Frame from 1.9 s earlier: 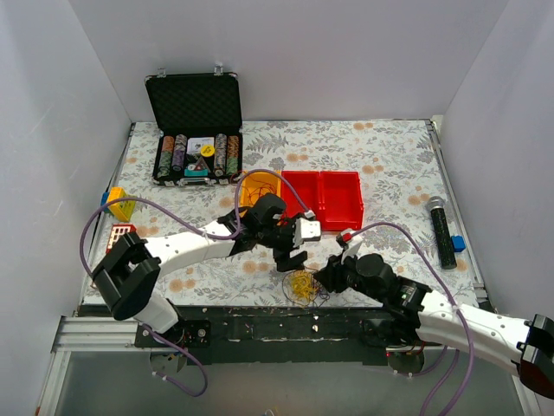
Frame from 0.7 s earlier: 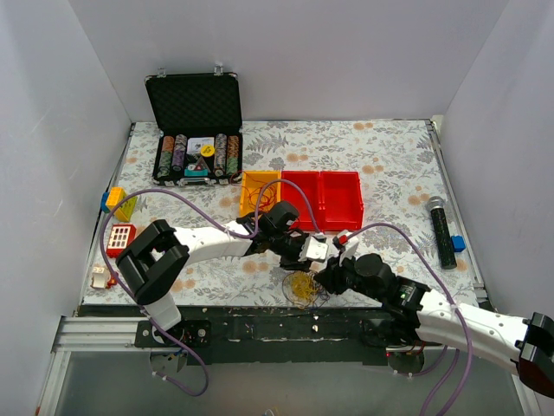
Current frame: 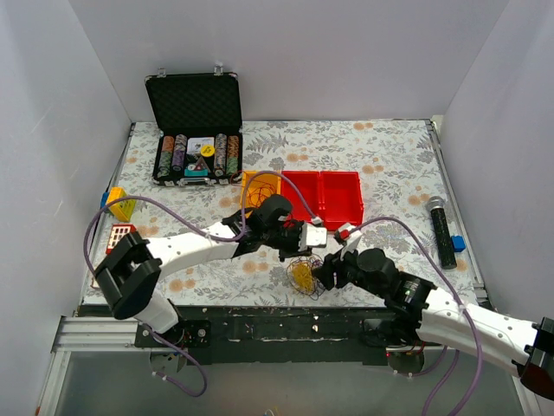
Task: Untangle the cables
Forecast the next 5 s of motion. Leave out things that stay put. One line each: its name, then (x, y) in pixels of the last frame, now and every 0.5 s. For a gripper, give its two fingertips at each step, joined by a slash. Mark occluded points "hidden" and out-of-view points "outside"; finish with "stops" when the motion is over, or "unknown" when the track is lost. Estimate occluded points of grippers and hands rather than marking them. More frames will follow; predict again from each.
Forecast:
yellow cable: (302, 276) (306, 272) (301, 275) (300, 272) (300, 272) (300, 272) (300, 272) (300, 271) (295, 267) (296, 263) (297, 263)
thin black cable: (305, 276) (308, 268) (300, 271) (299, 265) (298, 262) (298, 262) (298, 263) (299, 264) (300, 264) (300, 259) (302, 257)
thin purple cable: (311, 276) (313, 269) (307, 270) (306, 263) (306, 262) (306, 262) (307, 262) (307, 264) (307, 268) (309, 265) (311, 263)
robot's left gripper: (311, 254)/(311, 256) (309, 246)/(310, 248) (308, 251)/(308, 255) (293, 236)/(298, 255) (280, 217)/(289, 238) (286, 227)/(289, 249) (296, 241)/(296, 249) (299, 239)/(299, 241) (303, 238)/(303, 240) (314, 213)/(315, 220) (292, 215)/(298, 247)
robot's right gripper: (312, 270)/(324, 261) (314, 256)/(329, 246) (315, 256)/(321, 252) (315, 257)/(319, 254) (315, 257)/(318, 254) (314, 257)/(318, 254) (315, 256)/(318, 253) (312, 254)/(325, 245) (307, 246)/(322, 234) (305, 241)/(319, 231) (311, 241)/(323, 233)

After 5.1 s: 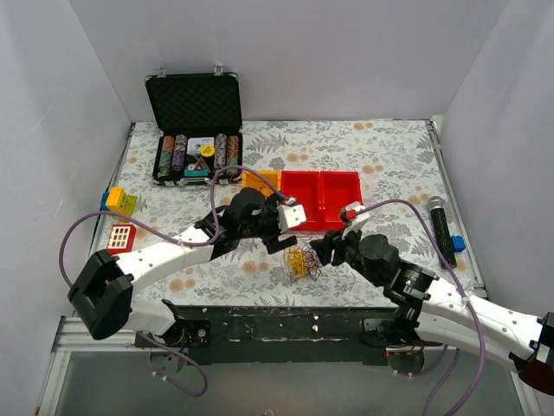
thin purple cable: (311, 263) (313, 262) (313, 262) (313, 262) (312, 261) (308, 256) (303, 249) (302, 250) (301, 257) stops
robot's left gripper: (285, 212)/(293, 241) (293, 222)/(299, 250) (285, 225)/(290, 254) (285, 227)/(290, 257) (284, 223)/(296, 249) (297, 210)/(310, 234) (303, 216)/(314, 241) (307, 229)/(311, 240) (308, 238)/(310, 244) (302, 243)/(304, 253) (307, 226)/(307, 228)
robot's right gripper: (311, 241)/(325, 234) (318, 234)/(332, 231) (305, 239)/(315, 236) (299, 237)/(305, 236) (301, 224)/(301, 224) (301, 219)/(301, 219) (300, 194)/(300, 194) (305, 184)/(305, 184) (303, 193)/(303, 193) (304, 191)/(304, 191) (307, 196)/(313, 190)

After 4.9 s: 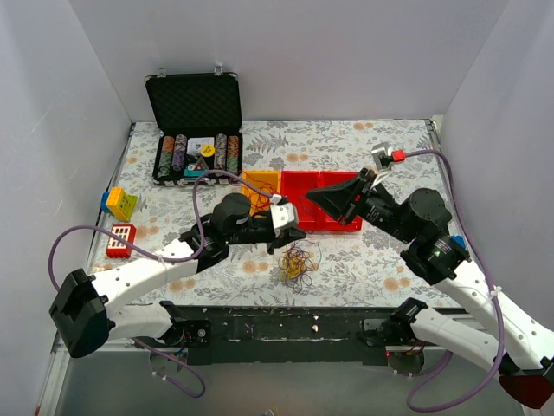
yellow cable: (294, 264) (291, 259) (293, 257) (296, 255) (299, 257) (302, 260) (305, 262) stops
thin black cable: (300, 258) (298, 254) (297, 250) (301, 242) (304, 205) (274, 188) (235, 178) (250, 253) (250, 255) stops
thin purple cable: (300, 262) (297, 255) (296, 255) (301, 255) (301, 269) (302, 278) (302, 284) stops
robot's left gripper: (305, 234)/(306, 235) (307, 208)/(307, 210) (311, 198)/(312, 200) (317, 190)/(318, 192) (320, 136)/(320, 139) (293, 43)/(298, 51) (263, 34)/(269, 41) (309, 110)/(312, 112) (251, 189)/(265, 210) (237, 216)/(248, 237) (238, 220)/(248, 239)
robot's right gripper: (308, 192)/(309, 191) (311, 228)/(326, 215) (294, 228)/(308, 213) (283, 218)/(292, 208) (290, 257)/(299, 249) (297, 275)/(307, 267) (303, 272)/(309, 268) (314, 266)/(316, 265) stops

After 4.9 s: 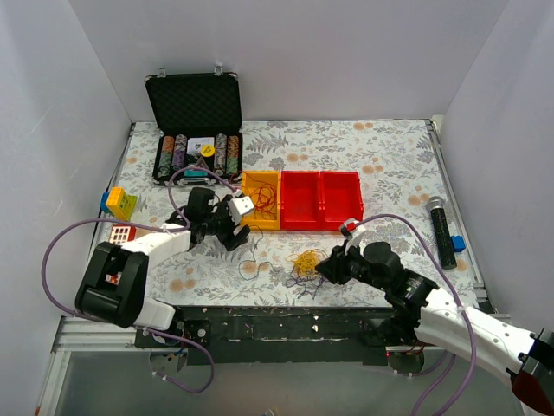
thin black cable: (252, 257) (252, 257) (254, 248) (272, 200) (290, 152) (299, 159) (302, 174) (302, 184) (302, 198) (304, 210) (308, 207)
robot's left gripper: (237, 221)/(247, 240) (241, 227)/(245, 234) (238, 234)/(239, 235) (252, 175)/(253, 176) (286, 139)/(287, 140) (300, 144)/(301, 146) (303, 153)/(304, 154) (309, 159)/(310, 160) (311, 183)/(312, 184) (310, 189)/(311, 190) (307, 177)/(309, 179)

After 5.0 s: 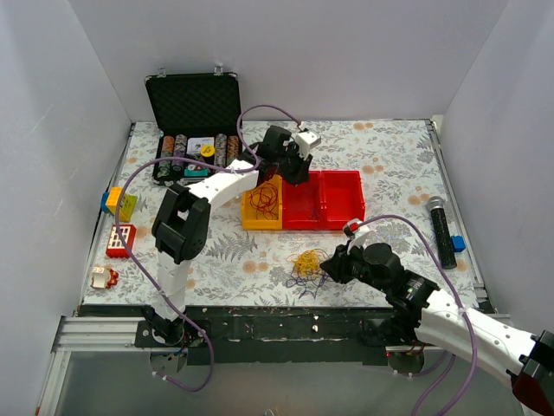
thin black cable: (308, 206) (309, 212) (309, 215) (308, 219) (307, 220) (303, 215) (303, 212) (297, 214) (293, 218) stops
yellow and red three-bin tray: (303, 200) (303, 200) (303, 200) (303, 200) (303, 200) (304, 202) (305, 201) (299, 204) (295, 210) stops
robot's left gripper: (306, 178)/(309, 180) (295, 176)/(305, 183) (318, 208)/(319, 226) (312, 221)/(310, 237) (311, 219)/(310, 233) (307, 225)/(306, 234) (310, 220)/(310, 228) (301, 231)/(301, 238) (299, 231)/(300, 242) (302, 227)/(303, 239) (304, 222)/(305, 230)
robot's right gripper: (320, 264)/(324, 262) (320, 264)/(325, 261) (327, 261)/(333, 259) (332, 260)/(338, 258) (331, 261)/(336, 259) stops

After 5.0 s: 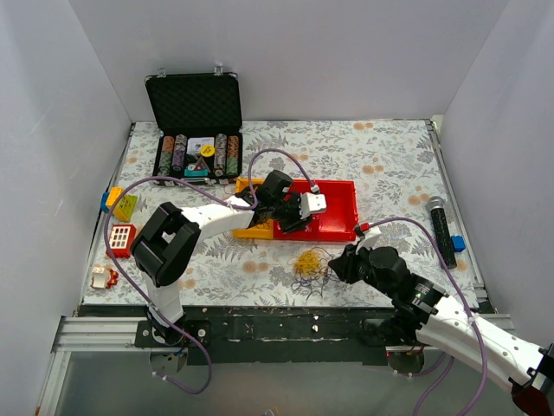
yellow cable: (306, 263) (306, 263) (306, 263) (306, 263) (306, 263) (306, 263) (306, 264) (306, 266) (306, 268) (327, 272) (338, 272)
thin purple cable: (313, 277) (313, 277) (313, 277) (314, 277) (315, 277) (317, 278) (317, 279) (315, 280) (313, 280) (334, 282) (345, 279)
robot's left gripper: (304, 222)/(305, 229) (300, 215)/(301, 218) (284, 200)/(286, 203) (285, 196)/(294, 209) (300, 202)/(308, 229) (309, 242)/(311, 267) (340, 250)/(332, 277) (343, 257)/(329, 275) (333, 274)/(331, 277) (337, 248)/(336, 250) (332, 219)/(332, 221)
robot's right gripper: (329, 262)/(332, 261) (329, 262)/(332, 261) (329, 263)/(332, 262) (328, 263)/(331, 262) (327, 262)/(335, 259) (334, 261)/(343, 259) (353, 233)/(363, 233) (357, 234)/(365, 234) (357, 235)/(364, 235) (353, 233)/(366, 233) (340, 232)/(357, 228)

